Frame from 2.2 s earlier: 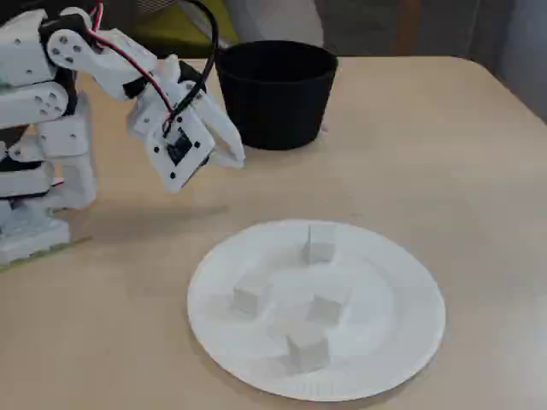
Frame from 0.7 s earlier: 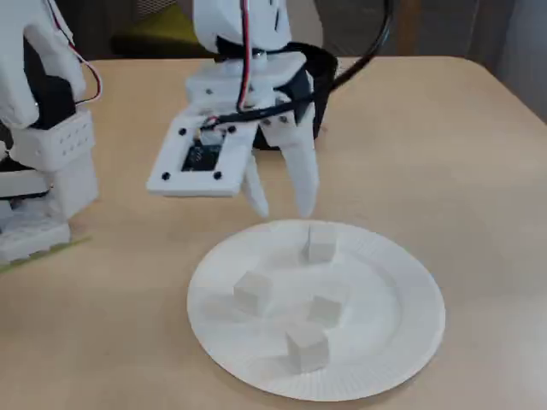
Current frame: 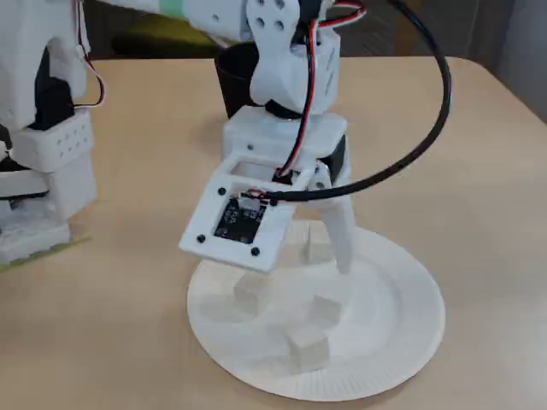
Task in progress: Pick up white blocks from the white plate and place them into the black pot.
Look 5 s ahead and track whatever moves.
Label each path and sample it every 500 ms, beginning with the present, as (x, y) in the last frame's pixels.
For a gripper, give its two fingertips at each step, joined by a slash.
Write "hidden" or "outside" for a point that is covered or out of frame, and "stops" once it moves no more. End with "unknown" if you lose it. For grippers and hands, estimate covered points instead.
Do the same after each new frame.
white cube: (329, 303) (329, 303) (329, 303) (349, 289) (426, 25) hidden hidden hidden hidden hidden hidden
gripper: (271, 257)/(336, 275) (284, 280)/(353, 298) (306, 302)/(352, 315) (353, 283)/(375, 286) outside (275, 33)/(282, 19) (277, 35)/(289, 8) (292, 58)/(292, 58) (254, 171)/(254, 171) (262, 241)/(262, 241) (268, 286)/(306, 282)

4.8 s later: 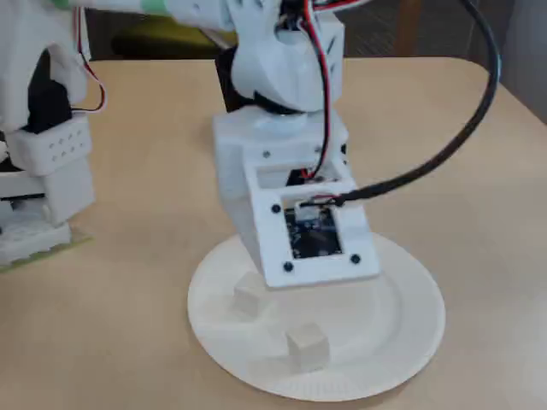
gripper: (271, 270)/(272, 270) (263, 306)/(334, 300) (267, 324)/(337, 317) (280, 351)/(343, 345) (295, 361)/(320, 360) (439, 86)/(462, 74) (314, 12)/(325, 2) (269, 76)/(279, 70) (285, 56)/(301, 45) (317, 151)/(317, 151) (305, 196)/(305, 196)

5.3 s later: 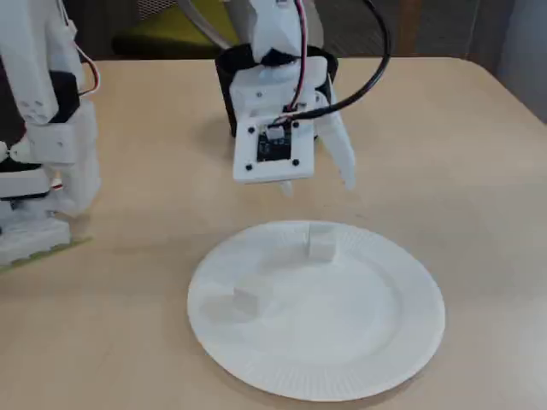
white cube: (321, 243) (321, 243) (331, 230) (354, 200) (378, 169) (343, 64) (299, 33) hidden hidden hidden hidden
gripper: (293, 196)/(350, 192) (268, 238)/(329, 236) (273, 246)/(349, 245) (292, 250)/(315, 250) (322, 241)/(342, 239) (367, 30)/(379, 15) (294, 56)/(304, 45) (285, 70)/(324, 33) (309, 107)/(310, 107) (226, 157)/(381, 169) (195, 206)/(347, 256)

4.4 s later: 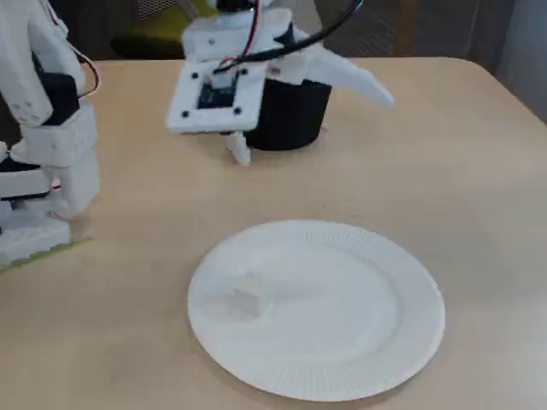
white cube: (253, 294) (253, 294) (253, 294) (253, 294) (253, 294) (253, 294) (253, 294) (253, 294) (253, 294) (349, 187) hidden
gripper: (239, 147)/(385, 147) (199, 198)/(354, 242) (194, 218)/(339, 280) (217, 238)/(354, 300) (227, 256)/(353, 320) (228, 276)/(336, 335) (229, 289)/(298, 331) (231, 293)/(279, 321) (246, 297)/(263, 307) (345, 216)/(365, 214) outside

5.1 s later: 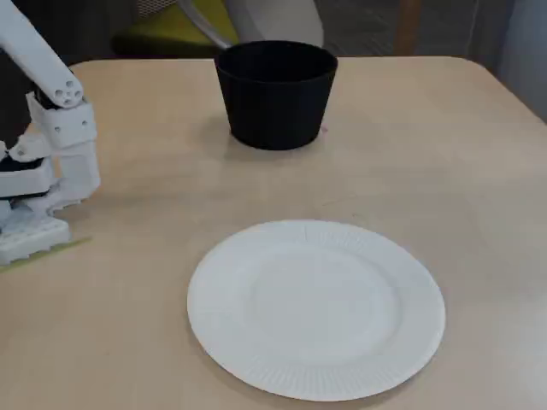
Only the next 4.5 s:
gripper: outside (290, 45)/(298, 30) (282, 30)/outside outside (218, 108)/(218, 108) (217, 172)/(217, 172) (214, 183)/(214, 183) (210, 169)/(210, 169) (189, 211)/(189, 211) (220, 193)/(220, 193)

